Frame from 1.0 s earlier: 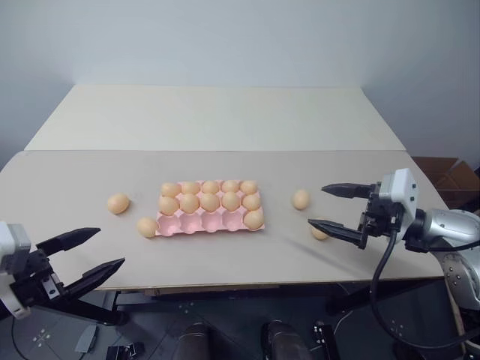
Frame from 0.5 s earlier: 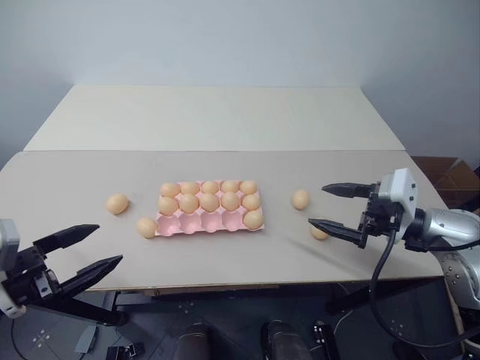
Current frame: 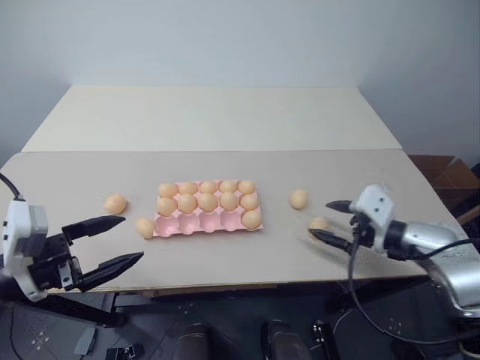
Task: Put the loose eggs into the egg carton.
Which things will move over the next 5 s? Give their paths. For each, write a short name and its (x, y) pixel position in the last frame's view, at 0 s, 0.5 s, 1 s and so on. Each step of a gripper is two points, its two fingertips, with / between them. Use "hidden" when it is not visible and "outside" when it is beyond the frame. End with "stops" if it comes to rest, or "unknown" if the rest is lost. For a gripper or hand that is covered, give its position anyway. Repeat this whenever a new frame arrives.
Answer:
beige egg: (318, 228) (327, 226) (278, 207) (226, 210) (227, 218) (227, 220) (229, 220) (226, 220) hidden (226, 220) (226, 220)
beige egg: (299, 199) (298, 198) (297, 198) (299, 199) (297, 199) (296, 199) (299, 199) (287, 180) (220, 204) (205, 221) (205, 221)
left gripper: (126, 218)/(144, 253) (128, 220)/(145, 255) (123, 220)/(141, 254) (115, 221)/(134, 254) (95, 227)/(116, 255) (85, 232)/(107, 259) (87, 227)/(109, 255) (86, 230)/(110, 258) (87, 228)/(110, 257) (85, 227)/(109, 255) (80, 229)/(105, 254)
right gripper: (325, 205)/(307, 229) (325, 217)/(310, 227) (275, 197)/(261, 209) (244, 197)/(230, 214) (297, 196)/(281, 222) (331, 202)/(315, 230) (305, 193)/(289, 202) (290, 175)/(272, 187) (224, 199)/(208, 213) (242, 199)/(225, 220) (302, 190)/(288, 221)

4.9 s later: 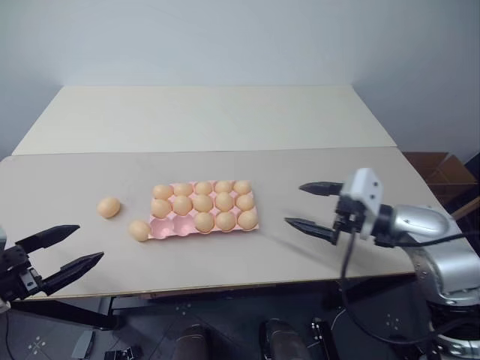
beige egg: (139, 230) (145, 228) (145, 228) (145, 226) (151, 219) (174, 218) (185, 222) stops
beige egg: (109, 207) (115, 205) (115, 205) (115, 205) (118, 203) (117, 203) (112, 206) (115, 204) (119, 203) (119, 203) (139, 206)
left gripper: (80, 226)/(104, 253) (79, 244)/(110, 259) (124, 226)/(149, 241) (134, 220)/(152, 234) (146, 210)/(162, 226) (170, 204)/(184, 227) (139, 202)/(159, 227) (72, 226)/(103, 245) (61, 229)/(93, 243) (95, 210)/(118, 219) (134, 201)/(153, 210)
right gripper: (299, 187)/(284, 219) (313, 200)/(301, 230) (311, 191)/(297, 222) (310, 189)/(295, 219) (308, 187)/(292, 219) (304, 187)/(288, 219) (302, 187)/(285, 219) (308, 188)/(293, 219) (312, 187)/(297, 217) (312, 185)/(296, 215) (312, 183)/(295, 214)

